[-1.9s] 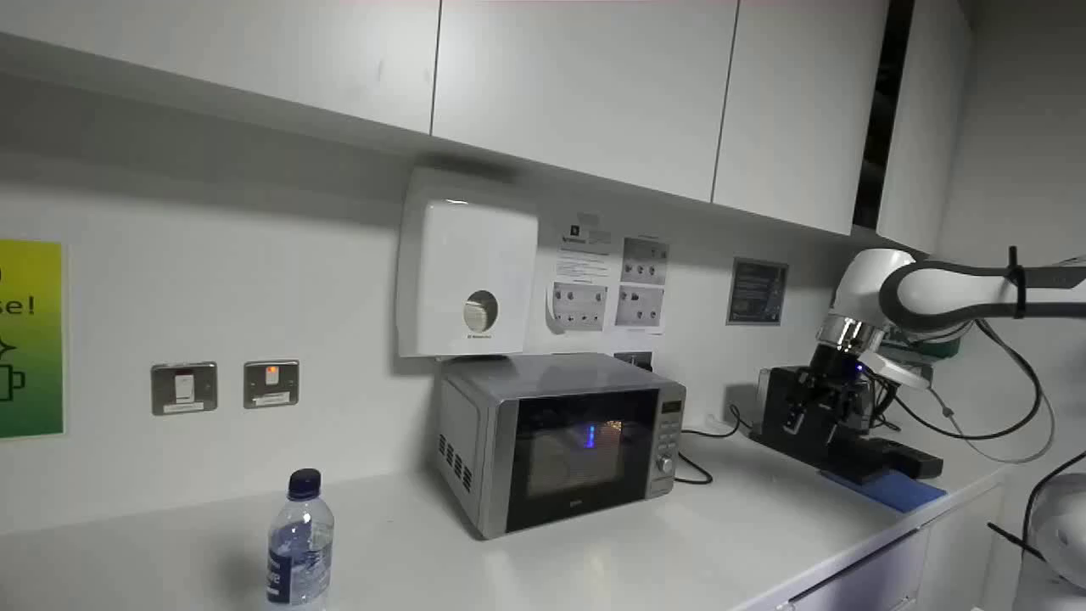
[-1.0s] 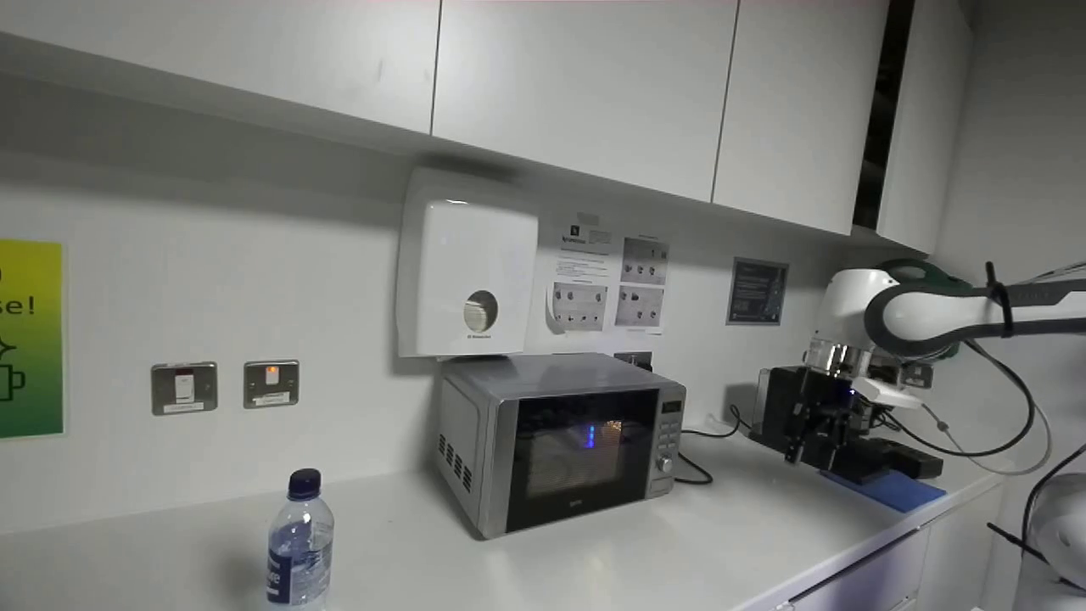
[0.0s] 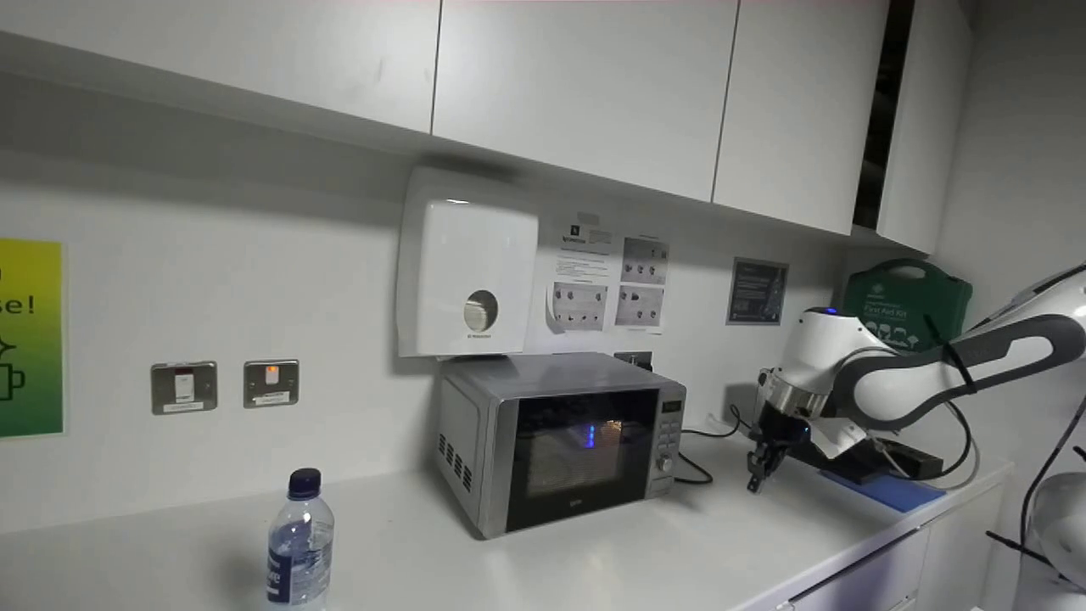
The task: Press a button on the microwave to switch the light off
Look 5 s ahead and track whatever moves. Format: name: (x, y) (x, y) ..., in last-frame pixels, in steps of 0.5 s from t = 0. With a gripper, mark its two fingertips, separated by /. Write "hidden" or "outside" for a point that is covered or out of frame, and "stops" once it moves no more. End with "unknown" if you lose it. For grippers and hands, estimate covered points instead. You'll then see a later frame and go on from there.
gripper: (751, 490)/(751, 490) (723, 478)/(723, 478) (703, 458)/(703, 458) (702, 456)/(701, 456) (702, 456)/(701, 457) (700, 452)/(700, 452) (692, 453)/(692, 453) (687, 458)/(687, 458) (683, 455)/(683, 455) (679, 452)/(679, 452) (675, 451)/(675, 451)

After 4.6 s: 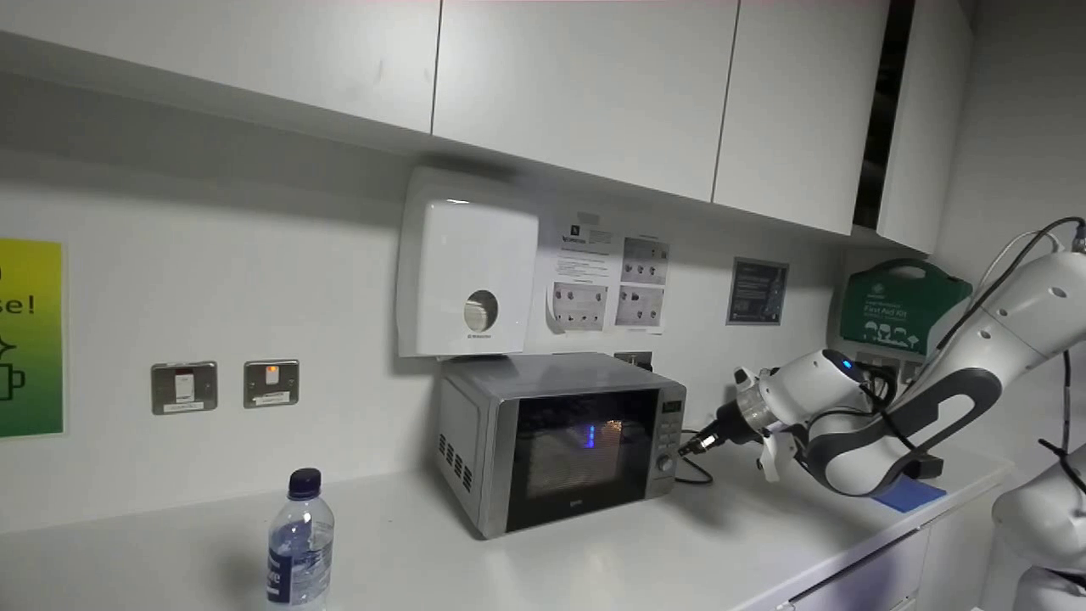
gripper: (678, 452)/(678, 452) (674, 450)/(674, 450) (669, 449)/(669, 449) (664, 447)/(664, 448) (660, 448)/(660, 448) (658, 449)/(658, 449) (659, 453)/(659, 453) (661, 491)/(661, 491) (679, 508)/(679, 508) (739, 472)/(738, 472) (774, 449)/(773, 449)

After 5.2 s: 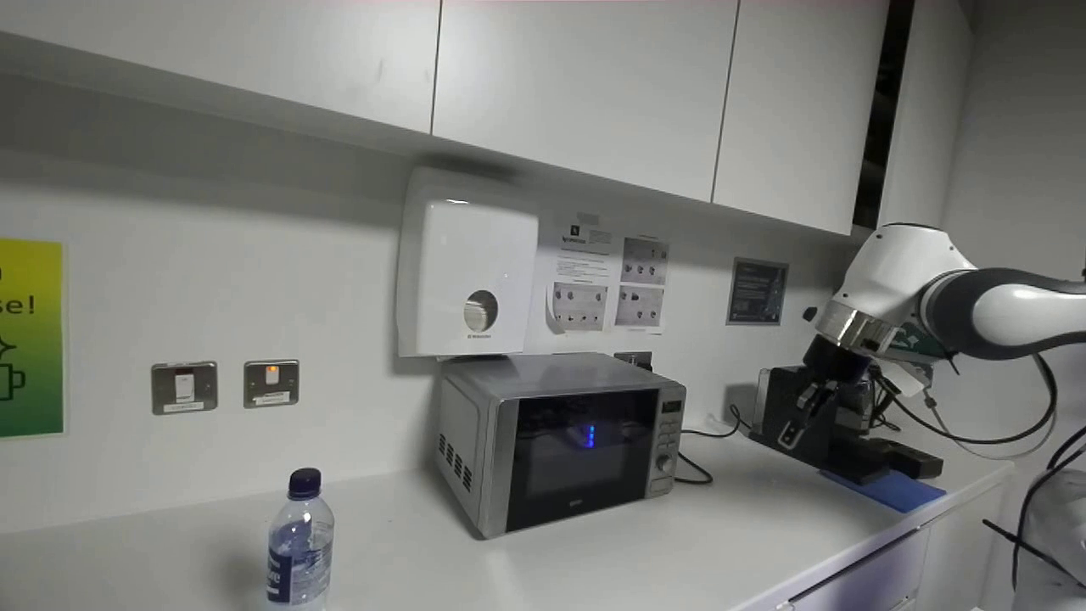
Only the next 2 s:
gripper: (783, 443)/(783, 443) (797, 433)/(797, 433) (800, 428)/(797, 429) (803, 419)/(788, 424) (799, 415)/(779, 421)

